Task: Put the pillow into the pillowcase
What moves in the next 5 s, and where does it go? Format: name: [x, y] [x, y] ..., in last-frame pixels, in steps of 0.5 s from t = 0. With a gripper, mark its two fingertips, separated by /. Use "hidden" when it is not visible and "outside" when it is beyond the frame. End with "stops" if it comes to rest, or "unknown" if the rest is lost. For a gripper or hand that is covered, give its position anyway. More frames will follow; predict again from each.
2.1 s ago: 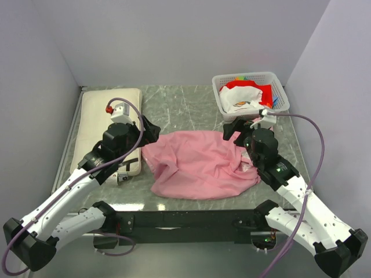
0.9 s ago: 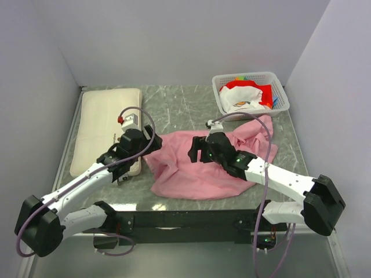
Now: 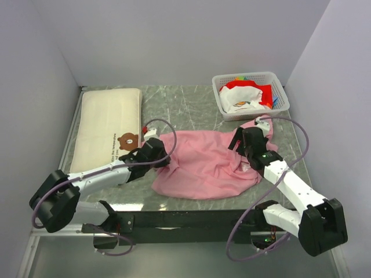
cream pillow: [108, 133] [108, 133] [108, 133] [108, 133] [108, 133] [108, 133] [108, 133] [106, 132] [110, 126] [131, 107] [148, 93]
pink pillowcase: [209, 162] [200, 160] [183, 158] [179, 158] [177, 158] [176, 159] [175, 159] [174, 159] [173, 158] [174, 154] [177, 155]
robot's left gripper: [169, 158]/[169, 158] [137, 123]/[137, 123] [115, 127]/[115, 127] [114, 129]/[114, 129] [108, 134]/[112, 130] [106, 139]/[121, 127] [125, 157]/[125, 157] [129, 159]/[129, 159] [126, 156]/[126, 156] [121, 157]/[121, 157] [115, 155]/[115, 155]
robot's right gripper: [232, 143]/[249, 149] [228, 144]/[245, 149] [218, 154]/[233, 157] [228, 158]/[228, 158] [231, 154]/[243, 159] [170, 125]/[187, 123] [132, 121]/[145, 119] [120, 125]/[129, 126] [125, 117]/[125, 117] [140, 86]/[140, 86] [152, 74]/[152, 74]

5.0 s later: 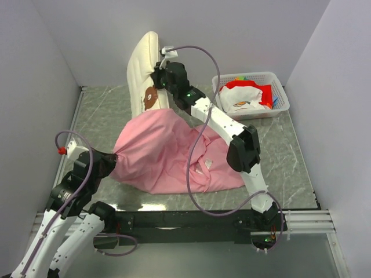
cream pillow: [148, 93] [163, 75] [195, 61] [229, 78] [248, 106] [248, 97] [253, 104] [247, 126] [235, 147] [228, 160] [233, 166]
pink pillowcase: [177, 155] [180, 157] [180, 161] [173, 161] [171, 159] [171, 159] [157, 156] [145, 153] stops
robot's left gripper: [115, 155]/[115, 155] [113, 154]/[113, 154] [116, 147]/[116, 147] [89, 125]/[91, 120] [118, 121]/[129, 108] [141, 156]/[142, 154] [108, 142]/[108, 142] [137, 119]/[153, 110] [211, 124]/[227, 126] [218, 149]/[231, 153] [201, 154]/[217, 157]
robot's right gripper: [152, 74]/[152, 74] [170, 56]/[170, 56] [199, 39]/[199, 39] [253, 75]/[253, 75] [261, 105]/[261, 105] [253, 87]/[253, 87] [264, 93]/[264, 93] [254, 113]/[254, 113] [236, 133]/[236, 133] [222, 133]/[222, 133] [227, 139]/[227, 139]

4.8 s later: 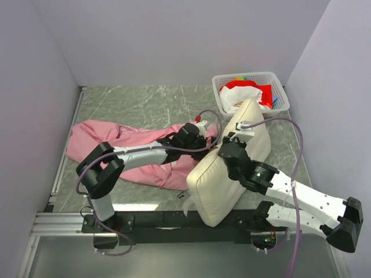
cream pillow: [231, 163] [236, 171] [235, 170] [236, 170] [238, 171] [244, 175] stops
robot's left gripper: [209, 157]/[222, 161] [180, 147]/[198, 146] [177, 165]/[193, 170] [192, 176]/[193, 177] [197, 140]/[197, 140] [189, 133]/[204, 134] [145, 152]/[158, 149] [150, 157]/[154, 155] [146, 155]/[146, 155] [144, 148]/[144, 148] [146, 148]/[146, 148]
robot's right gripper: [226, 138]/[226, 138] [223, 146]/[223, 146] [221, 145]/[221, 145] [223, 145]/[223, 145] [234, 143]/[234, 143] [216, 145]/[237, 145] [185, 151]/[203, 145] [167, 156]/[184, 149] [166, 166]/[174, 163] [175, 165]/[175, 165] [177, 151]/[197, 146]

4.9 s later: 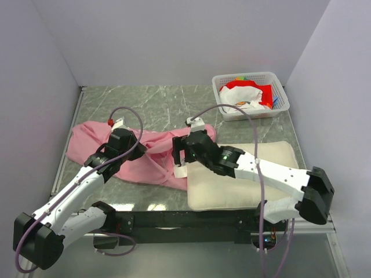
cream pillow: [245, 175] [245, 175] [228, 165] [224, 168] [221, 175] [213, 169] [210, 158] [212, 155] [213, 155] [212, 155] [216, 155]
pink pillowcase: [141, 153] [141, 152] [140, 153] [138, 153] [137, 153] [130, 155] [126, 158] [129, 155] [130, 155] [130, 155] [142, 155]
robot's left gripper: [145, 148]/[145, 148] [147, 146]/[147, 146] [151, 148]/[151, 148] [149, 140]/[149, 140] [150, 141]/[150, 141] [157, 154]/[157, 154] [157, 166]/[158, 166] [148, 172]/[155, 172] [149, 162]/[165, 158] [154, 159]/[154, 159] [165, 168]/[165, 168]
robot's right gripper: [173, 153]/[192, 148] [190, 166]/[202, 161] [194, 141]/[195, 141] [183, 165]/[184, 165] [170, 174]/[171, 173] [167, 147]/[168, 146] [168, 137]/[169, 137] [176, 129]/[176, 129] stops

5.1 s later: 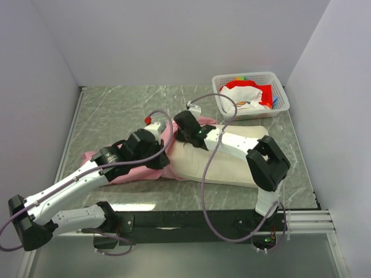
cream pillow: [217, 155] [219, 156] [218, 155] [213, 152] [209, 151] [205, 153] [201, 161] [201, 164] [197, 160] [187, 162] [167, 162]
pink pillowcase: [145, 155] [142, 164] [142, 164] [141, 160] [134, 168] [130, 172] [127, 176] [126, 177] [134, 165] [128, 158] [111, 152]
robot's left gripper: [169, 162]/[169, 162] [173, 150]/[173, 150] [172, 149]/[172, 149] [171, 143]/[172, 143] [176, 146]/[176, 146] [169, 143]/[170, 143] [152, 139]/[168, 139] [148, 148]/[148, 148] [195, 127]/[195, 127] [161, 126]/[181, 128] [138, 171]/[155, 169]
robot's right gripper: [178, 135]/[179, 135] [171, 124]/[188, 128] [244, 135]/[260, 146] [253, 146]/[263, 156] [231, 143]/[231, 143] [238, 135]/[238, 135] [235, 144]/[235, 144] [235, 147]/[235, 147] [229, 147]/[229, 147] [227, 157]/[236, 160] [190, 173]/[206, 164]

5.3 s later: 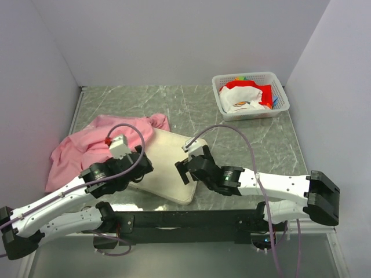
cream pillow: [155, 163] [161, 162] [190, 160] [211, 168] [209, 168] [207, 165] [207, 161] [208, 151] [208, 143] [204, 168] [206, 177]
pink pillowcase: [101, 148] [107, 145] [134, 131] [158, 130] [160, 130] [161, 131] [158, 129] [162, 121] [172, 112] [174, 127] [170, 138]
robot's left gripper: [132, 170]/[150, 162] [112, 158]/[129, 145] [166, 141]/[168, 140] [176, 139]/[183, 137] [155, 135]/[171, 129] [141, 163]/[153, 159] [148, 147]/[160, 143] [172, 122]/[172, 122] [193, 134]/[193, 134] [156, 146]/[169, 145] [157, 142]/[171, 142]
robot's right gripper: [182, 170]/[199, 159] [174, 167]/[190, 153] [175, 169]/[191, 155] [175, 173]/[189, 159] [181, 160]/[181, 160] [179, 145]/[179, 145] [180, 143]/[181, 143] [185, 122]/[186, 122] [192, 106]/[193, 106] [177, 147]/[178, 147] [171, 156]/[188, 151]

